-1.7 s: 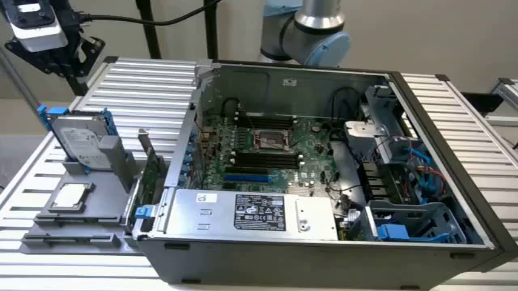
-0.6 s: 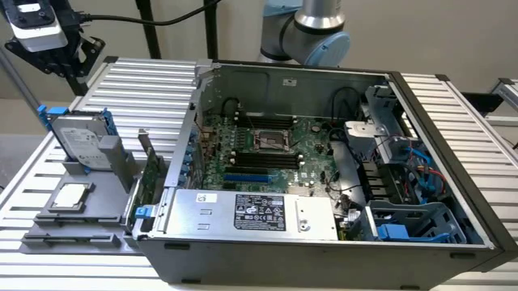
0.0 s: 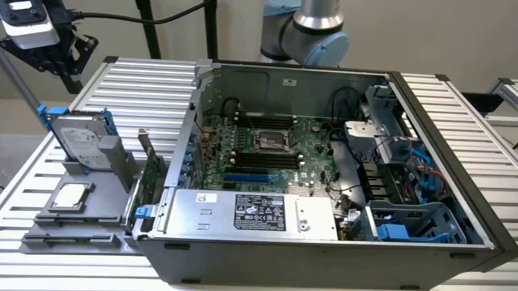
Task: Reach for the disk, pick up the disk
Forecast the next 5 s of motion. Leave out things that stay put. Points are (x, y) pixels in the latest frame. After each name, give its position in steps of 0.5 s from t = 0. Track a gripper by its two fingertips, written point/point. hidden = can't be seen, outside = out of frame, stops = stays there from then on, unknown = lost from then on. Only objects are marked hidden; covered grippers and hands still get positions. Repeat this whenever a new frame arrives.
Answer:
black two-finger gripper: (73, 93)/(79, 91) (60, 91)/(66, 90) (52, 91)/(57, 89) (49, 91)/(55, 89) stops

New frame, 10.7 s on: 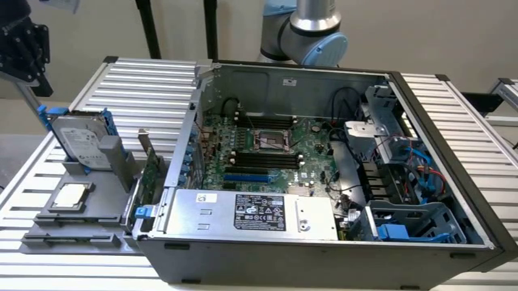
black two-finger gripper: (44, 96)/(48, 94) (44, 99)/(50, 94) (44, 101)/(53, 94) (44, 105)/(56, 94) (44, 110)/(58, 95) (48, 114)/(61, 99) (50, 119)/(63, 103) (52, 123)/(65, 107) (55, 127)/(68, 111) (57, 130)/(69, 114) (59, 133)/(71, 116)

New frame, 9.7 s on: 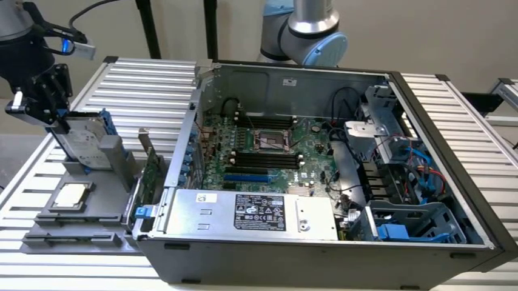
hard disk in blue caddy: (87, 141) (87, 141) (87, 141) (84, 137) (81, 132) (77, 124) (73, 116) (69, 106) (66, 96) (66, 86) (69, 77)
black two-finger gripper: (61, 133)/(67, 124) (61, 133)/(67, 124) (61, 133)/(67, 124) (59, 129)/(65, 120) (55, 123)/(61, 114) (49, 115)/(55, 106) (43, 104)/(49, 95) (36, 94)/(42, 85) (33, 83)/(38, 74) (32, 72)/(38, 63) (33, 61)/(39, 52)

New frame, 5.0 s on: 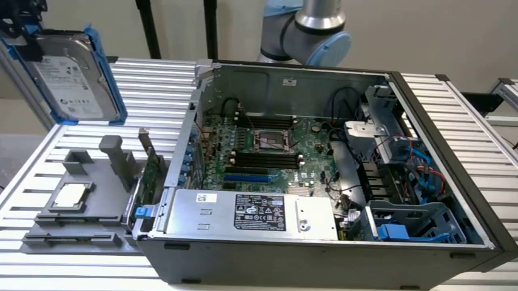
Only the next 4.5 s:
hard disk in blue caddy: (69, 77) (79, 73) (89, 69) (99, 65) (108, 61) (119, 62) (132, 65) (143, 69) (155, 73) (167, 76)
black two-finger gripper: (33, 61)/(39, 52) (43, 56)/(49, 47) (53, 51)/(59, 42) (64, 47)/(69, 38) (74, 42)/(79, 33) (86, 44)/(90, 35) (99, 47)/(103, 37) (111, 50)/(115, 40) (124, 54)/(127, 44) (136, 58)/(139, 49)

